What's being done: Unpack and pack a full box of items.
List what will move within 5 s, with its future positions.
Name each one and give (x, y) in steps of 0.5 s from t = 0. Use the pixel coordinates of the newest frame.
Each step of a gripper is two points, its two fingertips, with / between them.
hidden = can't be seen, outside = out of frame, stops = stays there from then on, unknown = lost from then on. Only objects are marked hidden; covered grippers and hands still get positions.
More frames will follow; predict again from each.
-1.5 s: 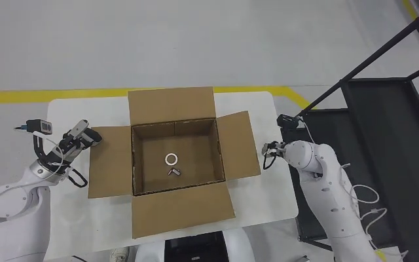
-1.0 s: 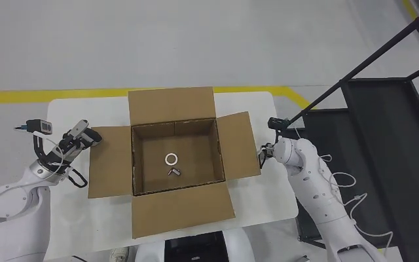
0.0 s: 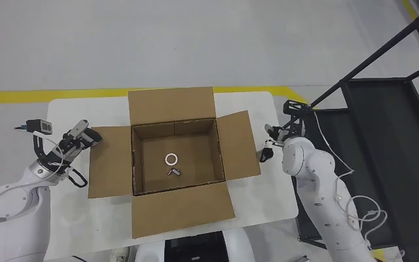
silver ring: (171, 159) (171, 159) (171, 159) (171, 159) (171, 159) (171, 159) (171, 159) (171, 159) (170, 157) (167, 152) (178, 143)
robot's right gripper: (262, 126)/(299, 134) (197, 134)/(236, 116) (166, 160)/(198, 137) (165, 160)/(197, 137) (165, 160)/(197, 137) (162, 162)/(192, 139) (161, 163)/(185, 147) (166, 160)/(178, 153) (173, 156)/(173, 156) (168, 151)/(169, 150) (182, 141)/(182, 141)

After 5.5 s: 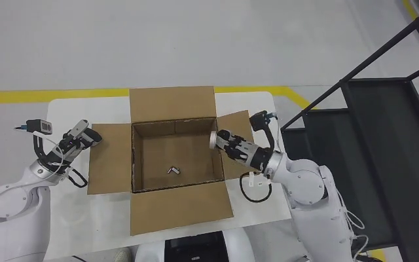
silver ring: (213, 140) (251, 149) (280, 168) (273, 175) (269, 177) (267, 177) (264, 180) stops
robot's right gripper: (213, 138)/(213, 138) (250, 146)/(250, 146) (278, 167)/(278, 167) (270, 174)/(271, 174) (271, 177)/(272, 177) (271, 177)/(272, 177) (260, 171)/(288, 181) (275, 149)/(314, 162) (195, 157)/(237, 133) (163, 166)/(198, 144) (163, 166)/(198, 144)

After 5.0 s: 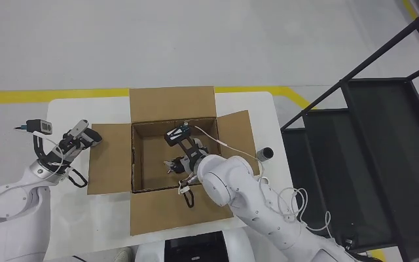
robot's right gripper: (163, 166)/(198, 144) (163, 166)/(198, 144) (163, 166)/(198, 144) (163, 166)/(198, 144) (163, 166)/(198, 144) (163, 166)/(198, 144) (163, 166)/(198, 144) (163, 166)/(198, 144) (165, 166)/(197, 144) (166, 177)/(189, 149) (173, 174)/(183, 160)

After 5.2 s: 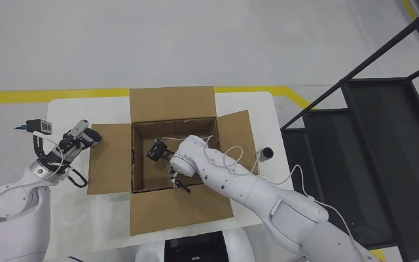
metal elbow fitting: hidden hidden hidden hidden (240, 138) (269, 141) (272, 143) (272, 143) (272, 143) (287, 170) (285, 179)
robot's right gripper: (175, 173)/(182, 162) (177, 169)/(178, 168) (173, 155)/(174, 153) (187, 146)/(188, 145) (239, 140)/(240, 140) (268, 147)/(269, 148) (268, 147)/(269, 148) (268, 147)/(269, 148) (268, 147)/(269, 148) (284, 174)/(285, 174) (284, 186)/(285, 187)

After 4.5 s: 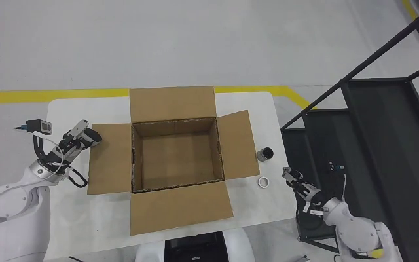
metal elbow fitting: (287, 170) (285, 179) (280, 186) (277, 188) (277, 188) (277, 188) (277, 187) (277, 186) (276, 185) (274, 183) (288, 163)
robot's right gripper: (284, 174)/(285, 174) (284, 186)/(285, 187) (280, 190)/(282, 190) (271, 183)/(290, 190) (299, 157)/(306, 171) (278, 177)/(294, 188) (268, 188)/(289, 200) (267, 188)/(284, 198) (271, 190)/(280, 195) (274, 190)/(275, 191) (285, 171)/(285, 171)

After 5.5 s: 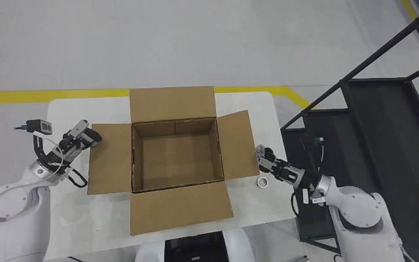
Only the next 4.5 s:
metal elbow fitting: (260, 149) (204, 157) (204, 155) stops
robot's right gripper: (258, 160)/(258, 160) (207, 166)/(208, 166) (194, 168)/(195, 168) (214, 151)/(225, 151) (288, 145)/(293, 155) (267, 162)/(289, 171) (262, 172)/(280, 176) (258, 180)/(276, 183) (258, 180)/(272, 182) (264, 178)/(265, 178)

